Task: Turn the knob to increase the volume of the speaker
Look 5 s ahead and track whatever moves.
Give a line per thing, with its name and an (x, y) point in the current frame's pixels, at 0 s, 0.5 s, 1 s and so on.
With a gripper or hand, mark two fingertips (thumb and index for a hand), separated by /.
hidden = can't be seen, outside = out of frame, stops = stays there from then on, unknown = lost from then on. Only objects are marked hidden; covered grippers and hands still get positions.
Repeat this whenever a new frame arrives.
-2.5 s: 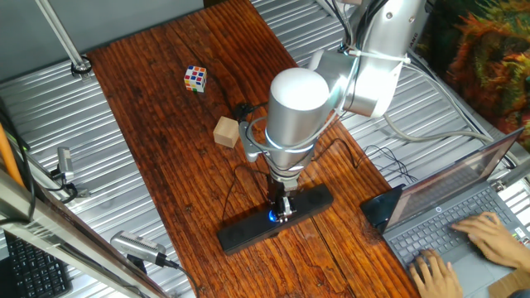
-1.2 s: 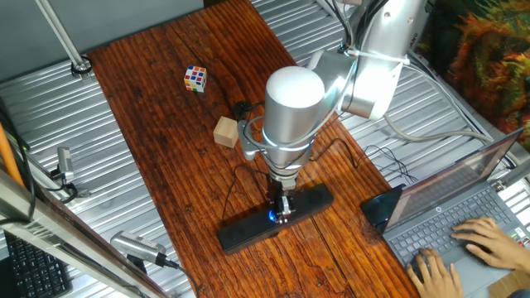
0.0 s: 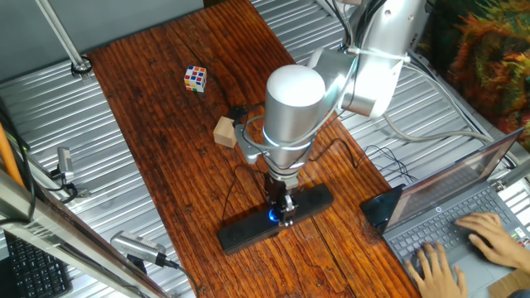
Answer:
hand on the right: (470, 236)/(455, 222) (469, 246)/(452, 238) (480, 231)/(469, 218) (480, 234)/(470, 218) (477, 235)/(468, 219) (477, 235)/(468, 219) (478, 236)/(468, 219) (483, 248)/(469, 239) (486, 275)/(468, 267) (486, 282)/(466, 274) (487, 281)/(467, 274)
gripper: (280, 221)/(270, 203) (283, 218)/(267, 204) (284, 215)/(266, 209) (284, 213)/(266, 213) stops

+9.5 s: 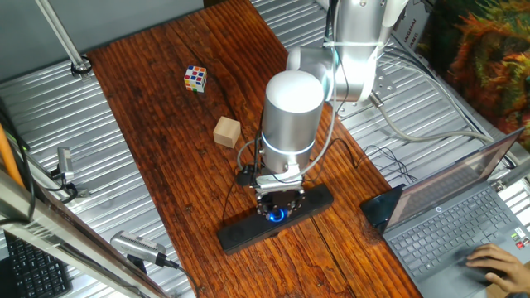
hand on the right: (486, 276)/(466, 264) (487, 274)/(468, 266) (487, 274)/(468, 266) (487, 274)/(468, 266) (486, 274)/(468, 265) (486, 273)/(467, 263) (485, 273)/(467, 262) (485, 273)/(467, 262) (485, 273)/(467, 262) (485, 274)/(467, 264) (484, 279)/(468, 276)

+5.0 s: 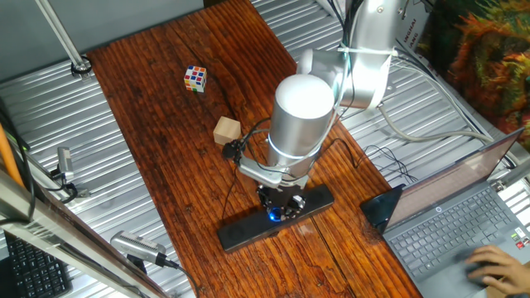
hand on the right: (484, 279)/(468, 276) (484, 279)/(467, 275) (484, 280)/(465, 274) (484, 278)/(466, 271) (485, 277)/(466, 268) (486, 275)/(467, 264) (486, 275)/(467, 264) (486, 274)/(467, 263) (486, 274)/(467, 263) (485, 275)/(467, 266) (484, 276)/(468, 269)
gripper: (280, 216)/(272, 212) (280, 216)/(272, 211) (279, 216)/(272, 211) (279, 217)/(272, 211) (278, 217)/(273, 210) (278, 217)/(273, 210) (278, 217)/(273, 210) (277, 217)/(273, 210) (278, 219)/(273, 209) (281, 222)/(270, 204) (283, 216)/(271, 199)

